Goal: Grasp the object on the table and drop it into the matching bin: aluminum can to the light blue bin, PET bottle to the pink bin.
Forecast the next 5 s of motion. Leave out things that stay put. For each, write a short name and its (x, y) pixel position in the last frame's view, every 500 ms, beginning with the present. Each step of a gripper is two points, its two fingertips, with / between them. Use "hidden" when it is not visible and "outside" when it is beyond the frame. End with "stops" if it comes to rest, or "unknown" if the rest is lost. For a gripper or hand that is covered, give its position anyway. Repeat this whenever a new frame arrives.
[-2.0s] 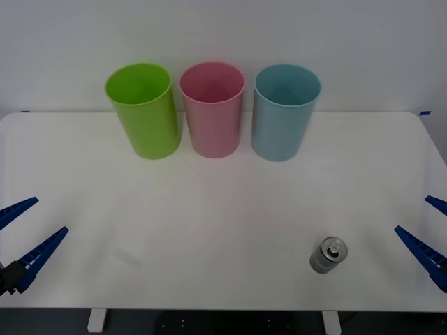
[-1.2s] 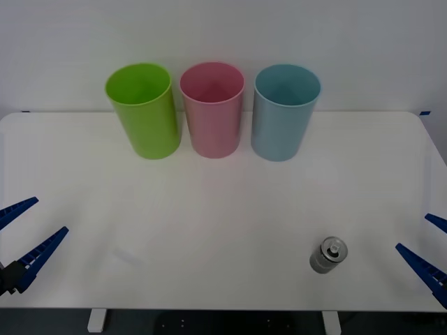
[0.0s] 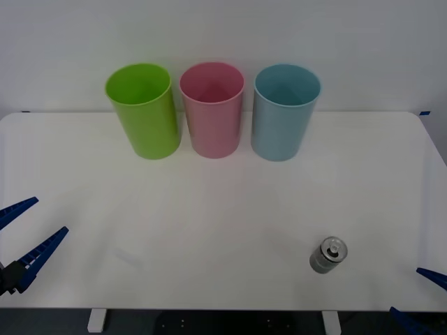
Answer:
silver and black aluminum can: (329, 255) (329, 255) (329, 255) (329, 255) (329, 255) (329, 255) (329, 255) (330, 253) (329, 248) (331, 228) (336, 196)
robot's right gripper: (395, 309)/(419, 272) (380, 303)/(402, 269) (357, 293)/(381, 261) (337, 281)/(363, 252) (320, 269)/(347, 242) (307, 262)/(333, 236) (302, 261)/(328, 235) (312, 250)/(318, 244) (316, 244)/(317, 242) (315, 223)/(316, 222) (318, 190)/(320, 188)

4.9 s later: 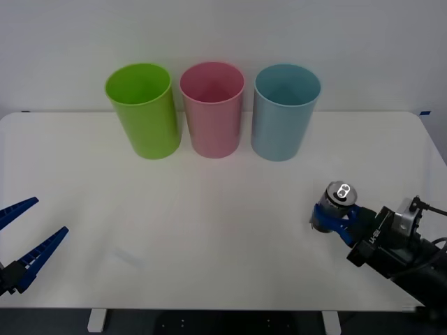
silver and black aluminum can: (334, 207) (341, 164) (348, 110) (338, 80) (328, 50) (311, 47) (301, 46) hidden hidden hidden hidden
robot's right gripper: (317, 200)/(319, 198) (323, 156)/(325, 155) (331, 101)/(333, 100) (327, 57)/(329, 56) (314, 43)/(316, 43) (296, 39)/(298, 38) (289, 42)/(291, 41) (278, 44)/(303, 37) (274, 52)/(309, 42) (286, 61)/(317, 50) (311, 106)/(341, 87)

